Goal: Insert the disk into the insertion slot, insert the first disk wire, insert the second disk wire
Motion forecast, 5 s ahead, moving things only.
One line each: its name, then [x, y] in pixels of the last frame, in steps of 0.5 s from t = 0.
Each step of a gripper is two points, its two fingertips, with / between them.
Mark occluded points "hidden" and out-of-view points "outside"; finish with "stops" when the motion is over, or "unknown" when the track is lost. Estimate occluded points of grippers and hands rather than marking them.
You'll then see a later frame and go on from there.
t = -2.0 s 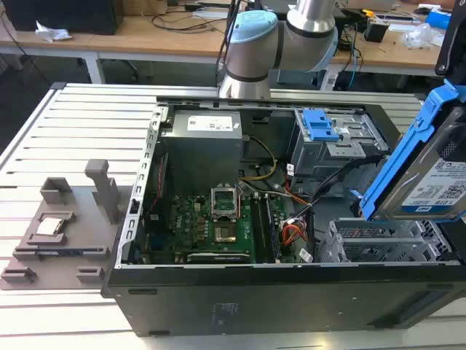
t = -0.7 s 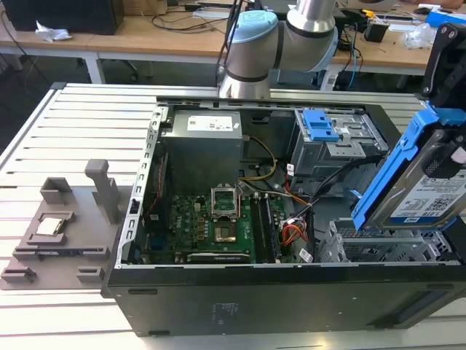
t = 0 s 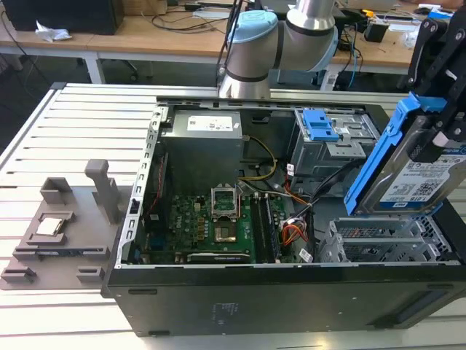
hard disk in blue caddy: [417, 160] [414, 159] [413, 163] [416, 163] [420, 163] [421, 164] [422, 164] [420, 166] [419, 169] [416, 172] [413, 178]
gripper: [409, 138]/[422, 156] [405, 138]/[417, 156] [405, 141]/[417, 159] [408, 141]/[421, 158] [411, 141]/[424, 159] [413, 142]/[425, 159] [413, 142]/[426, 160] [412, 144]/[425, 162] [410, 148]/[422, 165] [406, 150]/[418, 168] [406, 156]/[418, 174]

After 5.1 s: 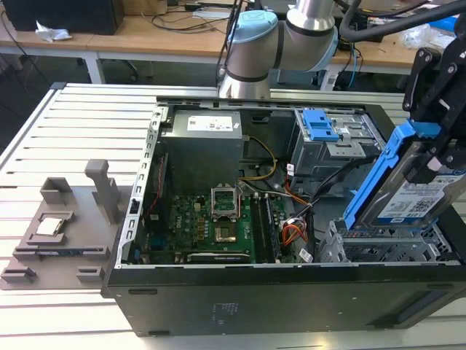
hard disk in blue caddy: [413, 179] [411, 183] [408, 186] [406, 189] [403, 189] [401, 190] [399, 191] [396, 195] [394, 197] [393, 199] [391, 201]
gripper: [406, 158]/[418, 177] [403, 161]/[415, 179] [400, 164]/[412, 182] [397, 169]/[408, 187] [394, 169]/[405, 187] [392, 168]/[403, 187] [389, 172]/[399, 190] [386, 175]/[397, 193] [385, 177]/[396, 195] [384, 178]/[395, 196] [383, 180]/[393, 199]

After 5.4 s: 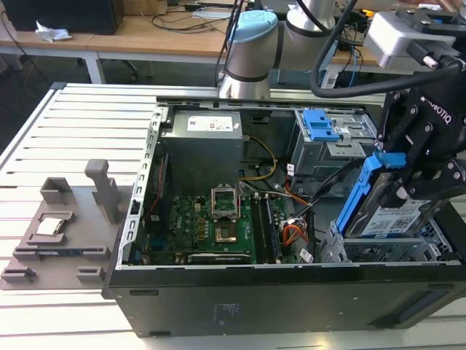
hard disk in blue caddy: [390, 203] [383, 219] [375, 234] [372, 241] stops
gripper: [382, 182]/[392, 201] [379, 186]/[389, 204] [379, 186]/[389, 205] [378, 184]/[391, 207] [383, 195]/[384, 196] [384, 196]/[384, 196] [387, 197]/[387, 198] [389, 204]/[389, 204] [393, 207]/[393, 207] [397, 209]/[397, 209] [397, 209]/[398, 209]

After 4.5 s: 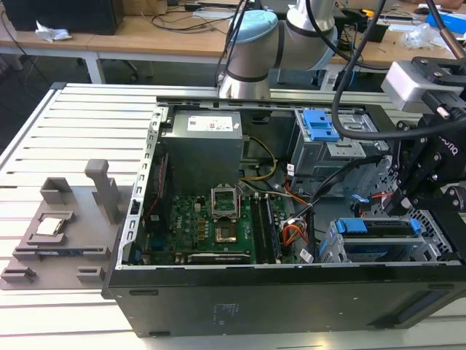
gripper: [397, 209]/[397, 209] [397, 209]/[398, 209] [397, 209]/[398, 209] [399, 208]/[399, 208] [400, 201]/[401, 201] [404, 195]/[404, 195] [406, 191]/[407, 191] [406, 189]/[406, 189] [406, 189]/[406, 189] [401, 181]/[412, 196] [401, 181]/[412, 196]

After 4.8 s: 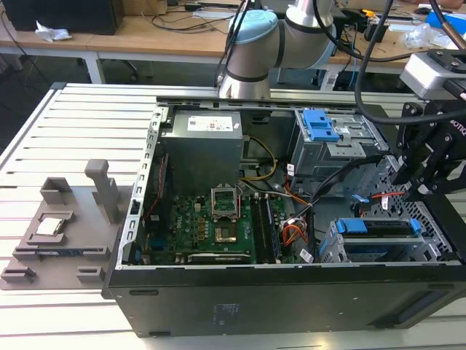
gripper: [401, 181]/[412, 196] [400, 182]/[413, 197] [405, 185]/[418, 199] [403, 182]/[416, 196] [404, 184]/[417, 198] [406, 186]/[419, 200] [406, 187]/[419, 200] [410, 191]/[414, 196] [410, 191]/[414, 196] [412, 189]/[416, 193] [407, 189]/[411, 193]

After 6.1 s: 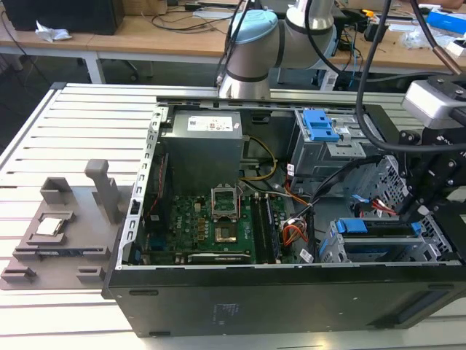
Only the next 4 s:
gripper: [407, 212]/[411, 216] [403, 209]/[406, 214] [399, 207]/[401, 212] [399, 212]/[402, 217] [398, 213]/[401, 218] [396, 214]/[399, 219] stops

